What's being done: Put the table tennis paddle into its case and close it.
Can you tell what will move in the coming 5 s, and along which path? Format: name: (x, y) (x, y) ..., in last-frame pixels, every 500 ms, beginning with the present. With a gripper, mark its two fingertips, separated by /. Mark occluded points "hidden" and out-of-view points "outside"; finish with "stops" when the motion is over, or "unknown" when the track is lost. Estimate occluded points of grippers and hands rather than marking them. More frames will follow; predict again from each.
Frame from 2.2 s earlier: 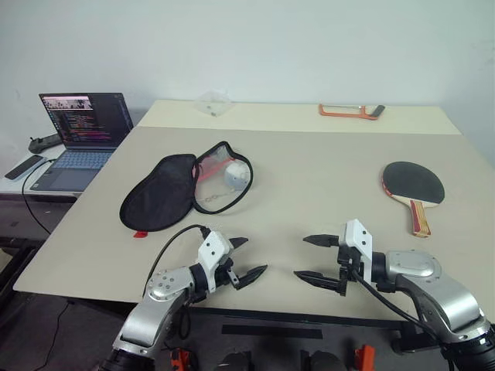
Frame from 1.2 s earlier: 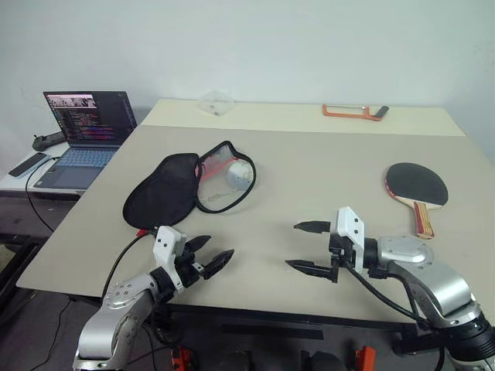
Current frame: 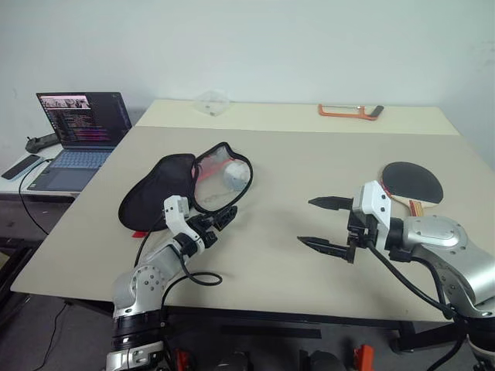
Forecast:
black and red paddle case: (186, 186) (186, 186) (187, 185) (187, 186) (187, 186) (190, 184) (201, 178) (228, 178) (259, 188) (264, 195) (261, 198)
light blue plush keychain: (237, 175) (237, 175) (238, 175) (238, 175) (238, 175) (240, 176) (245, 177) (250, 180) (262, 183) (267, 185) (267, 186)
left gripper: (220, 213)/(237, 206) (203, 232)/(227, 247) (210, 227)/(233, 236) (215, 219)/(235, 217) (215, 208)/(230, 199) (212, 203)/(223, 196) (214, 202)/(218, 201) (225, 204)/(229, 206) (239, 205)/(240, 208) (240, 211)/(241, 215) (228, 217)/(233, 224)
right gripper: (308, 202)/(297, 237) (309, 204)/(298, 240) (307, 204)/(296, 242) (306, 205)/(297, 243) (308, 207)/(300, 246) (312, 205)/(305, 245) (320, 187)/(311, 227) (323, 185)/(313, 224) (322, 189)/(312, 227) (325, 193)/(315, 231) (326, 195)/(316, 233)

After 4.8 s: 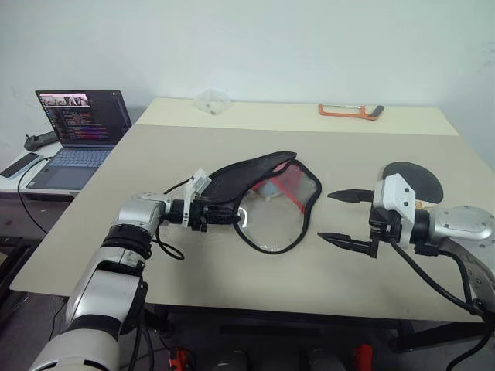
black and red paddle case: (262, 199) (259, 198) (259, 198) (255, 198) (251, 199) (246, 199) (251, 201) (275, 183) (299, 177) (288, 177) (278, 182)
table tennis paddle: (413, 192) (410, 191) (408, 191) (405, 188) (398, 185) (392, 184) (390, 183) (387, 181) stops
light blue plush keychain: (268, 186) (265, 186) (265, 186) (261, 186) (257, 187) (253, 188) (254, 187) (260, 178) (254, 180) stops
left gripper: (240, 216)/(240, 220) (210, 217)/(222, 230) (190, 211)/(205, 226) (188, 181)/(205, 198) (196, 182)/(211, 199) (198, 175)/(213, 193) (198, 173)/(213, 193) (203, 172)/(217, 192) (211, 173)/(224, 193) (211, 176)/(224, 196) (210, 185)/(222, 204)
right gripper: (327, 196)/(317, 233) (325, 194)/(315, 232) (312, 167)/(295, 192) (313, 157)/(294, 177) (305, 168)/(292, 186) (294, 173)/(293, 188) (299, 181)/(298, 184) (323, 165)/(322, 168) (347, 166)/(346, 169) (334, 168)/(332, 171) (306, 187)/(302, 192)

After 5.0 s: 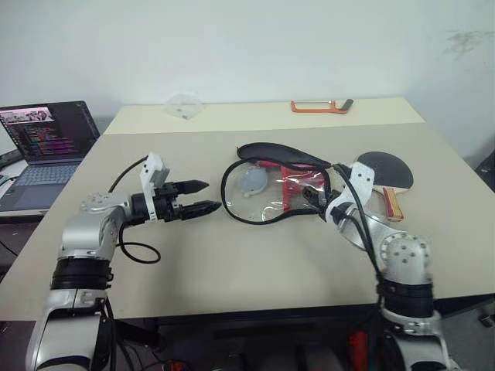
black and red paddle case: (278, 182) (285, 183) (292, 183) (294, 183) (292, 182) (275, 188) (257, 195) (254, 179) (251, 178) (256, 180) (251, 182)
table tennis paddle: (384, 179) (394, 185) (405, 189) (406, 189) (405, 188) (406, 188) (408, 189) (398, 184) (398, 184) (398, 184) (389, 181)
light blue plush keychain: (252, 180) (261, 180) (268, 179) (269, 179) (268, 179) hidden hidden hidden hidden hidden hidden
left gripper: (210, 185)/(222, 204) (203, 220)/(220, 230) (220, 205)/(240, 212) (244, 206)/(263, 208) (268, 213)/(273, 215) (231, 204)/(234, 207) (196, 193)/(199, 197) (204, 170)/(208, 178) (186, 160)/(196, 184) (168, 162)/(182, 186) (203, 171)/(213, 189)
right gripper: (306, 187)/(302, 192) (310, 186)/(291, 213) (303, 196)/(287, 228) (312, 190)/(299, 224) (320, 184)/(306, 217) (321, 184)/(307, 218) (320, 185)/(306, 220) (319, 188)/(306, 223) (318, 189)/(304, 222) (310, 192)/(295, 221) (303, 202)/(284, 219)

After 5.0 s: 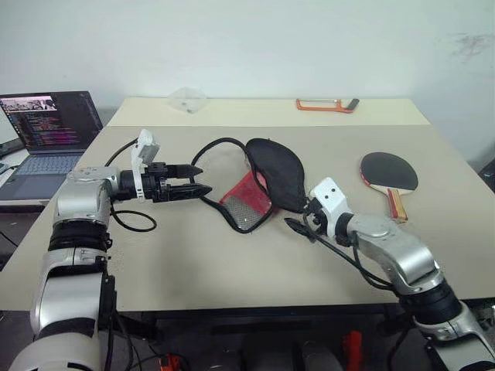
black and red paddle case: (251, 182) (252, 180) (257, 179) (274, 180) (285, 182) (291, 188) (294, 190) (295, 191) (292, 191) (289, 191) (308, 187)
left gripper: (203, 171)/(213, 189) (206, 170)/(216, 188) (208, 170)/(218, 188) (211, 171)/(221, 190) (214, 169)/(223, 189) (218, 166)/(227, 186) (221, 167)/(229, 187) (223, 172)/(230, 192) (223, 174)/(230, 195) stops
right gripper: (303, 202)/(284, 219) (300, 193)/(289, 203) (303, 187)/(298, 192) (325, 187)/(321, 191) (337, 203)/(333, 207) (341, 216)/(337, 220) (347, 212)/(337, 221) (348, 195)/(332, 210) (342, 189)/(331, 207) (336, 184)/(330, 203) (345, 188)/(343, 195)

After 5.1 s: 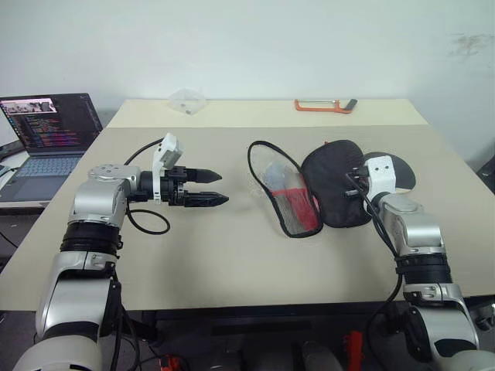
table tennis paddle: (387, 180) (387, 180) (388, 180) (388, 180) (388, 180) (393, 175) (372, 149) (334, 175) (333, 181) (333, 184) (335, 185)
left gripper: (223, 177)/(230, 199) (222, 176)/(230, 198) (226, 173)/(233, 197) (240, 167)/(245, 197) (242, 167)/(247, 198) (238, 166)/(244, 196) (233, 169)/(239, 198) (236, 169)/(241, 199) (234, 170)/(240, 199) (233, 171)/(239, 200) (231, 180)/(237, 203)
right gripper: (347, 189)/(345, 193) (346, 185)/(342, 195) (358, 177)/(350, 195) (392, 167)/(378, 190) (390, 186)/(378, 194) (395, 189)/(388, 193) (376, 172)/(369, 175) (339, 197)/(332, 200) (337, 197)/(328, 202) (337, 188)/(320, 200) (336, 183)/(312, 199)

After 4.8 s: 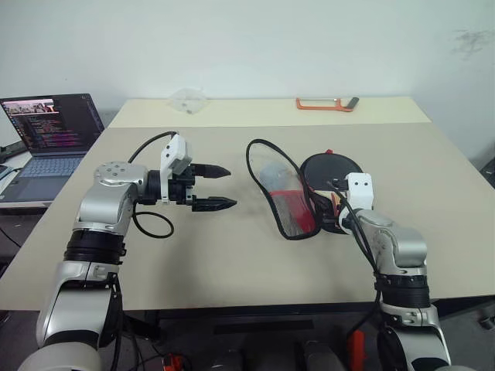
black and red paddle case: (307, 190) (313, 191) (316, 191) (345, 189) (343, 192) (343, 193) (338, 192) (334, 192) (311, 191) (279, 215) (275, 240)
table tennis paddle: (333, 185) (339, 186) (342, 186) (345, 188) (343, 187) (343, 186) (338, 186) (334, 185) (311, 186) (281, 209) (277, 233)
light blue plush keychain: (275, 177) (281, 177) (282, 177) (285, 179) (282, 177) (281, 177) (277, 178) (274, 179) (264, 179) (240, 185) (243, 189)
left gripper: (231, 173)/(237, 202) (230, 194)/(235, 205) (270, 189)/(271, 193) (344, 162)/(345, 165) (278, 163)/(279, 166) (244, 167)/(244, 170) (237, 175)/(237, 178) (230, 183)/(230, 186) (215, 211)/(215, 215) (217, 226)/(217, 230) (209, 242)/(209, 245)
right gripper: (334, 182)/(310, 195) (339, 184)/(317, 209) (381, 197)/(361, 226) (418, 196)/(392, 222) (392, 179)/(369, 202) (372, 178)/(353, 197) (359, 189)/(349, 200) (346, 200)/(344, 203) (318, 202)/(316, 205) (284, 226)/(282, 230) (280, 253)/(278, 257)

